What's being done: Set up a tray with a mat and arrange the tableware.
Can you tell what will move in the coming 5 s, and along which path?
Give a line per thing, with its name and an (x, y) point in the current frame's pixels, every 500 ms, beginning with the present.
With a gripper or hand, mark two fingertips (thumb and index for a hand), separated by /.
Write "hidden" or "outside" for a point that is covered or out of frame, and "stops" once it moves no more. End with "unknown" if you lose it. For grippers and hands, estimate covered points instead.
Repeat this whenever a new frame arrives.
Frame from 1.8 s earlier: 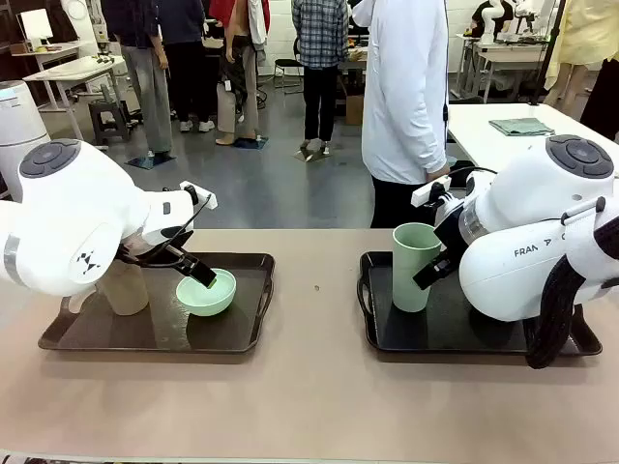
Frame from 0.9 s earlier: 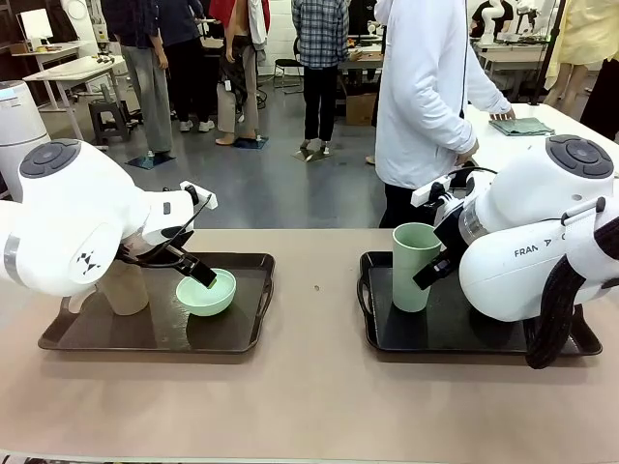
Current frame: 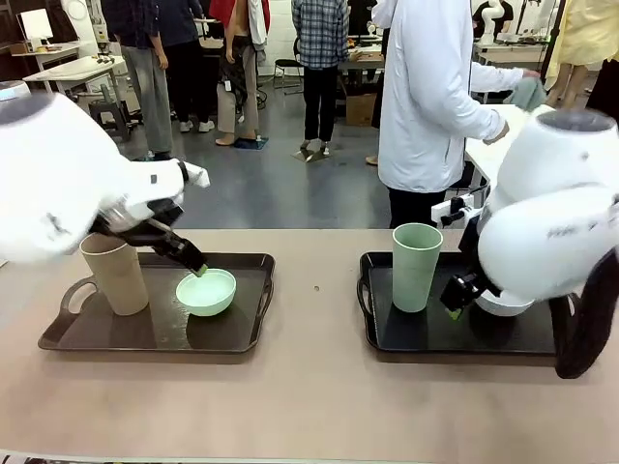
green cloth mat: (526, 94) (507, 90) (499, 89) (421, 91) (343, 92) (281, 104) (237, 114) (187, 139) (163, 159) (159, 171) (168, 171)
hand on the left: (508, 127)/(502, 136) (513, 85)/(512, 99) (488, 88)/(486, 106) (416, 83)/(410, 96) (343, 78)/(334, 86) (286, 88)/(274, 94) (236, 97)/(225, 104) (170, 123)/(160, 132) (136, 147)/(129, 159) (130, 159)/(124, 172) (138, 154)/(130, 165)
hand on the right: (530, 77)/(540, 76) (508, 71)/(520, 71) (500, 68)/(510, 70) (428, 73)/(434, 81) (356, 79)/(358, 92) (292, 94)/(294, 107) (252, 102)/(254, 115) (207, 122)/(214, 134) (180, 136)/(192, 146) (174, 144)/(189, 154) (194, 150)/(208, 160)
robot's left gripper: (204, 274)/(172, 253) (144, 308)/(108, 288) (149, 256)/(119, 251) (72, 221)/(74, 244) (83, 209)/(95, 249) stops
robot's right gripper: (488, 291)/(449, 311) (543, 321)/(491, 336) (545, 306)/(502, 302) outside outside outside stops

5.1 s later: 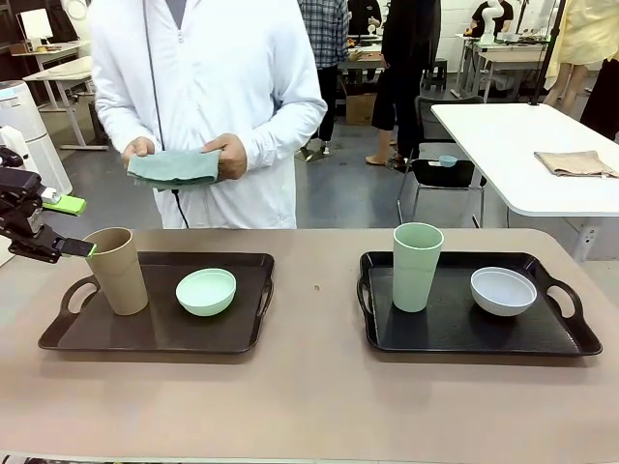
green cloth mat: (173, 169) (174, 166) (172, 166) (169, 169) (173, 173) (170, 164) (164, 149) (161, 143) (154, 139) (166, 137) (179, 143)
hand on the left: (143, 151)/(134, 160) (139, 130)/(130, 140) (149, 119)/(140, 131) (167, 113)/(160, 130) (167, 115)/(162, 131) (143, 111)/(140, 124) (106, 100)/(105, 112) (77, 83)/(85, 96) (83, 50)/(89, 60) (147, 45)/(157, 53) (168, 62)/(176, 69)
hand on the right: (202, 150)/(216, 160) (213, 164)/(217, 175) (202, 151)/(201, 163) (175, 119)/(172, 133) (171, 121)/(173, 135) (185, 118)/(186, 129) (211, 116)/(207, 124) (230, 137)/(232, 146) (233, 172)/(236, 183) (207, 105)/(197, 119) (184, 73)/(174, 85)
robot's left gripper: (82, 211)/(93, 250) (82, 211)/(93, 250) (71, 203)/(81, 236) (29, 194)/(19, 184) (30, 196)/(21, 184) (18, 197)/(32, 169) (15, 214)/(51, 188) (24, 211)/(54, 185) (44, 238)/(77, 217) (44, 247)/(85, 234) (61, 243)/(97, 227)
robot's right gripper: outside outside (612, 247)/outside (427, 169)/(391, 117) (419, 182)/(380, 137) (361, 226)/(307, 207) (324, 226)/(275, 207) (320, 236)/(271, 221) (265, 251)/(216, 247) (258, 268)/(211, 267) (254, 275)/(208, 276)

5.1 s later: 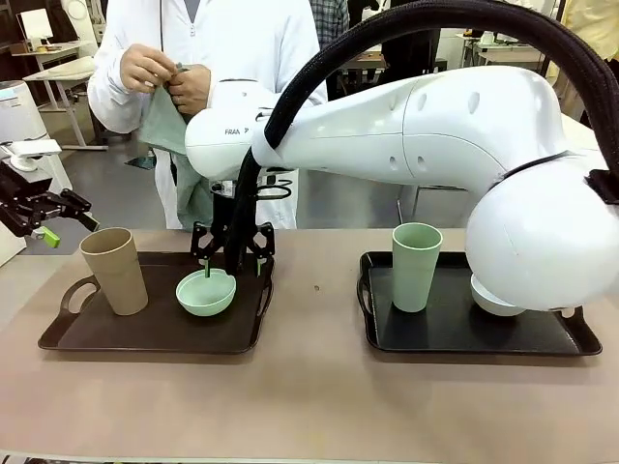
tan plastic cup: (117, 272) (117, 272) (117, 272) (117, 272) (117, 273) (117, 275) (119, 276) (119, 276) (116, 273) (98, 223) (68, 183)
mint green bowl: (206, 292) (206, 292) (206, 292) (206, 292) (206, 292) (204, 292) (200, 294) (192, 294) (192, 293) (172, 253) (157, 229)
green cloth mat: (181, 145) (172, 151) (168, 160) (176, 156) (168, 145) (160, 139) (162, 130) (162, 135) (157, 137) (198, 150) (213, 174)
hand on the left: (170, 66)/(177, 72) (162, 66)/(168, 77) (157, 67)/(163, 82) (146, 64)/(153, 76) (116, 57)/(124, 64) (82, 52)/(91, 59) (55, 50)/(66, 58) (54, 55)/(67, 62) (113, 16)/(121, 25) (178, 42)/(185, 47) (131, 108)/(135, 119)
hand on the right: (180, 71)/(170, 81) (175, 72)/(172, 83) (172, 73)/(175, 85) (176, 76)/(176, 85) (191, 72)/(183, 80) (218, 65)/(209, 72) (244, 54)/(235, 60) (250, 60)/(242, 67) (258, 122)/(256, 134) outside outside
robot's left gripper: (59, 244)/(96, 229) (78, 248)/(106, 227) (78, 271)/(106, 247) (86, 277)/(114, 253) (83, 284)/(116, 262) (91, 290)/(124, 267) (110, 291)/(135, 275) (107, 291)/(138, 271) (104, 288)/(135, 268) (87, 243)/(122, 222) (57, 206)/(98, 180)
robot's right gripper: (255, 275)/(209, 275) (255, 284)/(210, 288) (252, 283)/(207, 286) (249, 290)/(204, 294) (247, 290)/(203, 293) (240, 293)/(209, 296) (235, 296)/(213, 298) (223, 294)/(221, 295) (223, 294)/(221, 294) (208, 256)/(205, 256) (198, 229)/(196, 229)

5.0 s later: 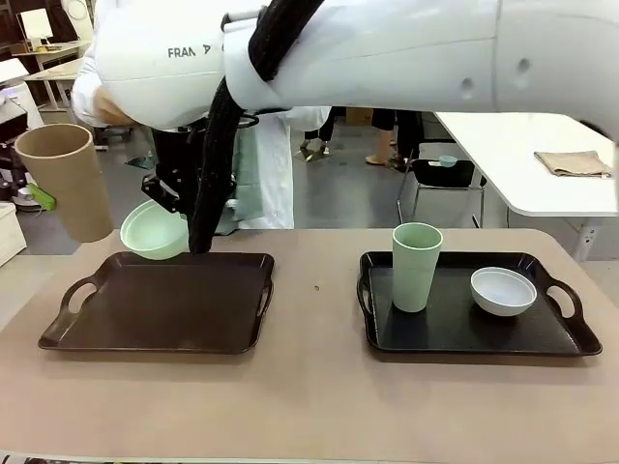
tan plastic cup: (68, 183) (57, 186) (59, 185) (60, 185) (60, 185) (60, 185) (60, 185) (76, 201) (103, 229) (107, 244) (115, 258)
mint green bowl: (157, 229) (180, 229) (176, 230) (174, 230) (174, 230) (174, 230) (174, 230) (177, 242) (182, 263) (187, 273) (195, 284)
green cloth mat: (213, 174) (164, 198) (158, 273) (156, 312) (157, 319) stops
hand on the left: (131, 108)/(135, 119) (48, 166)/(45, 180) (28, 282)/(32, 299) (36, 291)/(43, 308) (77, 244)/(82, 259) (128, 209)/(131, 220) (164, 205)/(163, 216) (187, 217)/(184, 228) (208, 224)/(205, 235) (275, 219)/(270, 229) (334, 207)/(328, 216)
hand on the right: outside (265, 174)/(265, 191) (248, 288)/(246, 304) (263, 296)/(257, 312) (286, 255)/(282, 270) (299, 228)/(304, 240) (310, 220)/(318, 231) (305, 207)/(311, 217) (289, 182)/(294, 191) outside outside
robot's left gripper: (57, 206)/(98, 180) (43, 208)/(87, 182) (47, 208)/(90, 182) (47, 208)/(90, 181) (47, 208)/(90, 181) (47, 208)/(90, 181) (47, 208)/(90, 181) (48, 209)/(91, 182) (90, 250)/(126, 220) (94, 258)/(129, 229) (102, 282)/(138, 255)
robot's right gripper: (198, 229)/(196, 229) (222, 229)/(219, 229) (215, 232)/(212, 232) (216, 231)/(213, 232) (215, 231)/(213, 231) (215, 231)/(213, 231) (215, 231)/(213, 231) (216, 232)/(213, 232) (217, 263)/(214, 263) (219, 270)/(216, 270) (229, 288)/(227, 288)

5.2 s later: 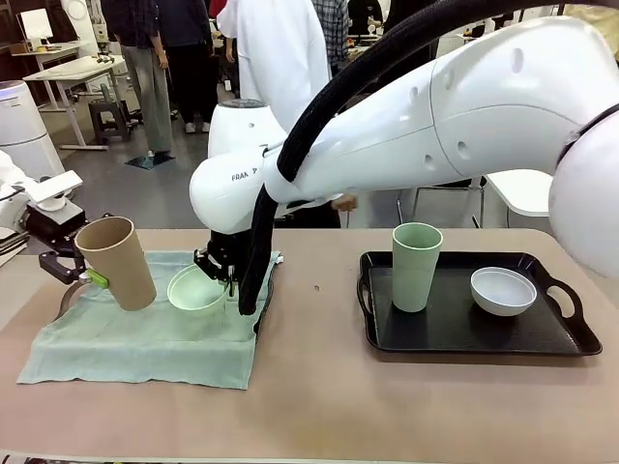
tan plastic cup: (118, 263) (130, 269) (135, 273) stops
beige cloth mat: hidden hidden hidden (575, 163) (577, 163) (554, 140) (524, 110) (484, 96) (455, 90) (444, 98) (443, 113)
hand on the left: (356, 200)/(350, 210) outside outside outside outside outside outside outside outside (426, 79)/(432, 87) (424, 87)/(432, 95)
hand on the right: outside outside outside outside (555, 166)/(567, 167) outside outside outside outside (462, 73)/(458, 83) (469, 84)/(463, 94)
robot's left gripper: (107, 284)/(140, 257) (122, 294)/(152, 266) (123, 293)/(155, 264) (106, 293)/(136, 268) (68, 276)/(95, 254) (25, 228)/(35, 209) (28, 225)/(31, 210) (35, 227)/(38, 212) (35, 225)/(37, 211) (41, 215)/(44, 211) (53, 201)/(57, 211)
robot's right gripper: (229, 292)/(227, 292) (231, 303)/(227, 303) (239, 304)/(219, 305) (239, 293)/(206, 294) (249, 278)/(213, 282) (296, 265)/(255, 272) (303, 258)/(258, 266) (304, 264)/(260, 271) (302, 263)/(258, 270) (321, 217)/(276, 213) (409, 193)/(372, 169)

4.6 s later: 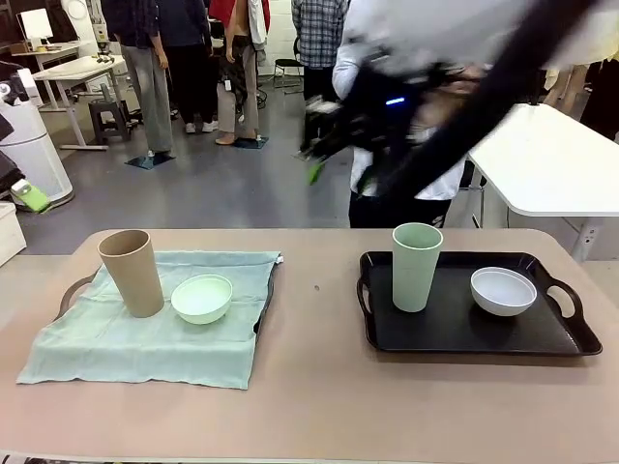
beige cloth mat: (442, 101) (443, 116) (444, 130) (464, 139) (476, 145) (462, 144) (424, 143) (418, 148) (423, 151) (431, 141) (420, 129)
hand on the left: (426, 79)/(432, 87) (424, 88)/(432, 97) (423, 98)/(431, 106) (444, 106)/(454, 115) (455, 111)/(467, 121) (437, 109)/(447, 118) (430, 92)/(430, 103) (436, 88)/(431, 99) (440, 91)/(442, 99) (407, 81)/(416, 90) (348, 59)/(351, 67)
hand on the right: (462, 73)/(458, 83) (471, 86)/(464, 96) (480, 99)/(469, 109) (500, 106)/(491, 117) (513, 110)/(503, 122) (504, 110)/(494, 119) (475, 107)/(470, 120) (447, 97)/(449, 117) (445, 93)/(445, 110) (459, 98)/(453, 104) (503, 118)/(496, 125)
robot's left gripper: (43, 209)/(47, 211) (54, 199)/(58, 210) (63, 155)/(74, 187) (44, 156)/(66, 196) (49, 140)/(67, 188) (54, 139)/(72, 187) (54, 139)/(72, 187) (54, 139)/(72, 187) (122, 113)/(128, 146) (251, 211)/(243, 193) (244, 212)/(237, 194)
robot's right gripper: (352, 195)/(310, 183) (403, 191)/(367, 166) (526, 112)/(541, 56) (562, 141)/(579, 89) (606, 176)/outside (578, 171)/(595, 119) (579, 171)/(596, 119) (579, 171)/(596, 119) (601, 172)/(589, 130) outside/(591, 211) outside/(587, 227)

